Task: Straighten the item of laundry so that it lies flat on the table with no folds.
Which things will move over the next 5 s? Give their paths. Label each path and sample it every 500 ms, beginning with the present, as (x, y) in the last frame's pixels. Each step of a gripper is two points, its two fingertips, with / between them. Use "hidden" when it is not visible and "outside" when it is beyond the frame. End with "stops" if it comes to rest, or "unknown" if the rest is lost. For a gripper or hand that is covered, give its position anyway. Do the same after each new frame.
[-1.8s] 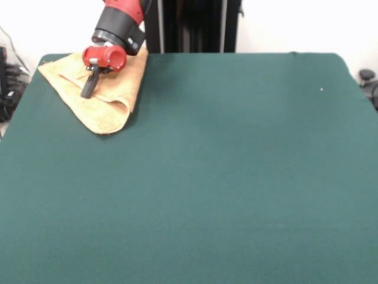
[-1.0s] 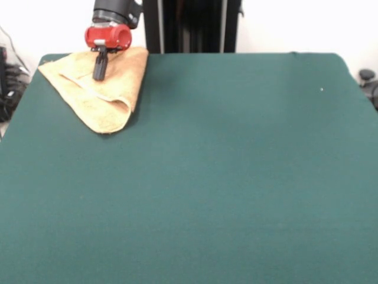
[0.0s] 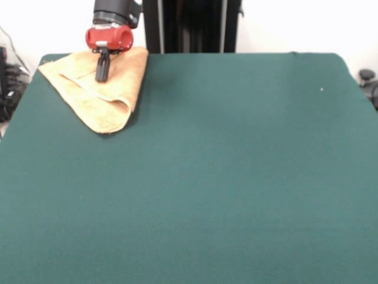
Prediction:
orange towel: (98, 86) (98, 86) (98, 86) (98, 86) (98, 86) (104, 88) (116, 93) (131, 101) (140, 105) (144, 108) (146, 110)
gripper: (100, 77)/(100, 77) (101, 79)/(101, 79) (101, 80)/(101, 80) (100, 80)/(100, 80) (101, 80)/(101, 80) (110, 87)/(110, 87) (127, 97)/(127, 97) (140, 104)/(140, 104) (143, 106)/(143, 106) (146, 111)/(146, 111) (145, 113)/(145, 113)

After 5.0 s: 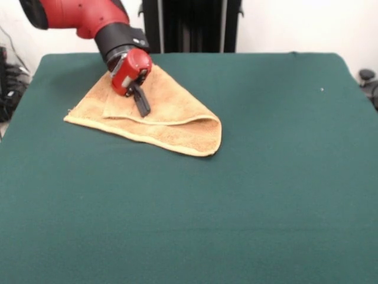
orange towel: (146, 110) (146, 111) (145, 112) (144, 113) (144, 114) (144, 114) (144, 114) (140, 112) (121, 103) (105, 96) (95, 92)
gripper: (146, 112)/(146, 112) (145, 113)/(145, 113) (144, 116)/(144, 116) (143, 120)/(143, 120) (142, 124)/(142, 124) (141, 125)/(141, 125) (140, 125)/(140, 125) (139, 125)/(139, 125) (121, 118)/(121, 118) (93, 107)/(93, 107) (79, 98)/(79, 98)

